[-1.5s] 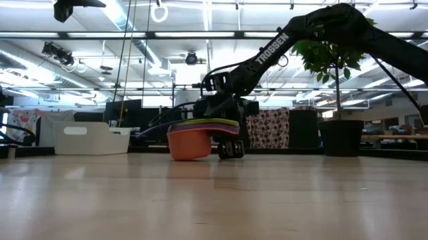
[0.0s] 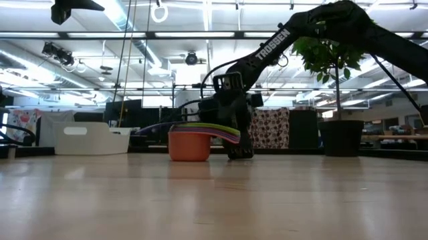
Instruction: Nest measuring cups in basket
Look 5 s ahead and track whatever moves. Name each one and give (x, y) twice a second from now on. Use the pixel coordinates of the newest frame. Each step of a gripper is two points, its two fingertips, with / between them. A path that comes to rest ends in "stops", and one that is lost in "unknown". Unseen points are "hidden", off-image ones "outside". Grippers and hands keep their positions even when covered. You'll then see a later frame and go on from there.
magenta measuring cup: (194, 141) (194, 141) (194, 141) (194, 141) (194, 141) (193, 141) (191, 141) (189, 141) (187, 141) stops
teal measuring cup: (195, 137) (195, 137) (195, 137) (195, 137) (195, 137) (195, 137) (193, 137) (190, 137) (188, 137) stops
yellow measuring cup: (197, 133) (197, 133) (197, 133) (197, 133) (197, 133) (196, 133) (194, 133) (191, 133) (189, 133) stops
green measuring cup: (199, 129) (199, 129) (199, 129) (199, 129) (199, 129) (198, 129) (196, 129) (193, 129) (190, 129) stops
indigo measuring cup: (175, 127) (175, 127) (175, 127) (175, 127) (176, 127) (179, 127) (187, 127) (191, 126) (189, 126) stops
robot's left gripper: (107, 11)/outside (103, 18)/(106, 7) (105, 34)/(109, 24) (120, 77)/(126, 70) (135, 123)/(142, 121) (147, 143)/(155, 142) (169, 136)/(178, 131) (174, 134)/(183, 128) (167, 137)/(176, 131) (195, 111)/(205, 98) (155, 92)/(166, 79)
robot's right gripper: (224, 128)/(231, 154) (249, 119)/(257, 142) (250, 79)/(256, 95) (261, 99)/(270, 114) (255, 118)/(262, 132) (242, 120)/(249, 134) (234, 134)/(241, 154) (209, 110)/(213, 135) (205, 99)/(208, 124) (228, 44)/(221, 73) (246, 22)/(234, 53)

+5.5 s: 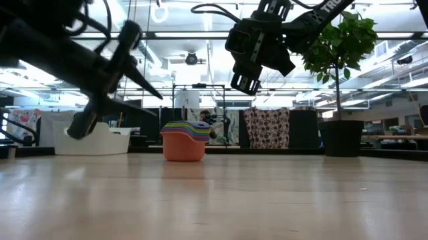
orange measuring cup: (184, 146) (184, 146) (184, 146) (184, 146) (184, 146) (187, 146) (191, 146) (195, 146) (199, 146) (205, 145) (217, 141)
magenta measuring cup: (185, 141) (185, 141) (185, 141) (185, 141) (186, 141) (189, 141) (193, 141) (198, 141) (202, 141) (209, 141) (223, 141)
teal measuring cup: (185, 137) (185, 137) (185, 137) (185, 137) (186, 137) (190, 137) (194, 137) (199, 137) (204, 137) (211, 138) (227, 142)
yellow measuring cup: (186, 132) (186, 132) (186, 132) (186, 132) (187, 132) (191, 132) (196, 132) (201, 132) (206, 132) (213, 135) (230, 143)
green measuring cup: (187, 129) (187, 129) (187, 129) (187, 129) (187, 129) (192, 128) (198, 128) (203, 128) (208, 129) (216, 132) (233, 143)
indigo measuring cup: (187, 125) (187, 125) (187, 125) (187, 125) (188, 125) (193, 125) (199, 125) (204, 125) (209, 126) (222, 132) (262, 154)
robot's left gripper: (156, 112)/(164, 97) (174, 129)/(181, 113) (179, 117)/(180, 116) (175, 132)/(183, 116) (173, 142)/(186, 118) (181, 135)/(192, 112) (200, 143)/(213, 120) (231, 141)/(244, 118) (227, 142)/(240, 121) stops
robot's right gripper: (245, 20)/(235, 51) (245, 21)/(234, 52) (245, 21)/(234, 52) (245, 21)/(234, 52) (243, 23)/(233, 54) (243, 23)/(232, 54) (243, 23)/(232, 53) (242, 24)/(231, 55) (234, 75)/(233, 102) (238, 105)/(240, 132) (232, 95)/(232, 124)

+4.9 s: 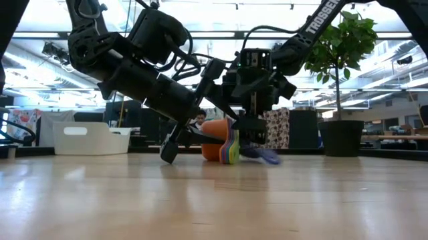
teal measuring cup: (227, 142) (227, 142) (228, 141) (230, 141) (230, 140) (229, 138) (228, 137) (221, 136) (218, 136) stops
yellow measuring cup: (230, 143) (230, 143) (232, 142) (234, 142) (234, 140) (233, 138) (232, 136) (219, 132) (215, 131) stops
green measuring cup: (233, 143) (233, 143) (235, 143) (238, 142) (238, 140) (237, 138) (236, 136) (221, 114) (221, 120) (223, 127) (223, 127)
indigo measuring cup: (258, 154) (280, 156) stops
robot's left gripper: (226, 143)/(238, 122) (226, 143)/(238, 122) (227, 142)/(239, 120) (232, 146)/(245, 123) (206, 132)/(218, 110) (201, 132)/(213, 113) (199, 135)/(212, 117) (193, 143)/(206, 126) stops
robot's right gripper: (232, 94)/(232, 124) (231, 96)/(231, 125) (228, 85)/(228, 114) (237, 55)/(233, 82) (245, 87)/(246, 110) (240, 105)/(243, 128) (222, 98)/(223, 123) (217, 83)/(216, 111) (216, 78)/(214, 106) (227, 60)/(221, 87) (238, 73)/(237, 97)

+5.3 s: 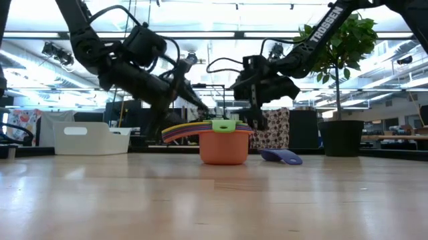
robot's left gripper: (199, 131)/(209, 114) (199, 97)/(203, 79) (196, 99)/(200, 82) (199, 90)/(202, 72) stops
robot's right gripper: (229, 88)/(231, 111) (216, 110)/(226, 129) (258, 123)/(271, 132) (250, 101)/(262, 115) (219, 75)/(227, 91) (220, 70)/(226, 88) (266, 106)/(274, 117) (277, 123)/(284, 130) (274, 135)/(281, 141) (278, 144)/(283, 149) (280, 163)/(285, 166)

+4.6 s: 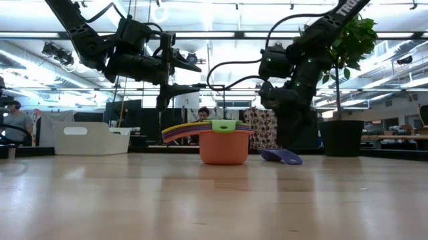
indigo measuring cup: (280, 156) (275, 156) (271, 157) (276, 155) (293, 124) (259, 107) (225, 89) (220, 96) (223, 104) (223, 115) (221, 122)
robot's left gripper: (199, 89)/(202, 71) (200, 87)/(203, 69) (201, 85)/(203, 66) (201, 83)/(203, 65) (201, 81)/(202, 62) (202, 76)/(202, 58) (200, 66)/(198, 46) (199, 61)/(195, 41) (199, 59)/(195, 39) stops
robot's right gripper: (278, 146)/(284, 150) (280, 166)/(284, 168) (273, 165)/(274, 166) (281, 164)/(283, 166) (293, 129)/(295, 131) (252, 91)/(254, 94) (224, 97)/(225, 100) (219, 106)/(219, 109) (225, 114)/(226, 117) (221, 114)/(222, 118) (220, 111)/(222, 121)

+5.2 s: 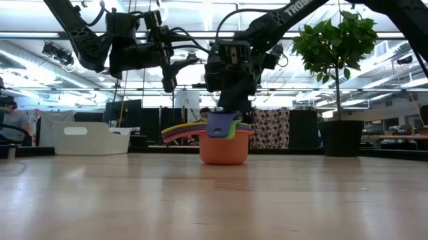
orange measuring cup: (221, 147) (221, 147) (221, 147) (221, 147) (220, 147) (211, 147) (206, 146) stops
magenta measuring cup: (218, 141) (218, 141) (218, 141) (218, 141) (216, 141) (208, 141) (203, 140) stops
teal measuring cup: (216, 136) (216, 136) (216, 136) (216, 136) (214, 136) (206, 136) (202, 136) stops
yellow measuring cup: (214, 131) (214, 131) (214, 131) (214, 131) (212, 131) (204, 131) stops
green measuring cup: (224, 129) (222, 127) (221, 127) (221, 127) (220, 126) (213, 125) (201, 126) stops
indigo measuring cup: (221, 123) (214, 124) (212, 124) (212, 124) (211, 123) (206, 121) (198, 122) stops
robot's left gripper: (199, 57)/(195, 38) (195, 59)/(190, 39) (179, 84)/(174, 64) (172, 127)/(174, 113) (171, 145)/(175, 135) (182, 151)/(184, 139) (181, 152)/(182, 138) (183, 152)/(185, 138) (166, 152)/(170, 134) (152, 132)/(156, 106) (152, 134)/(156, 108)
robot's right gripper: (221, 106)/(223, 117) (227, 100)/(228, 111) (258, 87)/(260, 99) (239, 104)/(241, 115) (258, 117)/(259, 131) (232, 124)/(233, 137) (211, 120)/(213, 132) (215, 117)/(216, 130) (250, 91)/(250, 109) (272, 91)/(272, 110) (275, 88)/(274, 107)

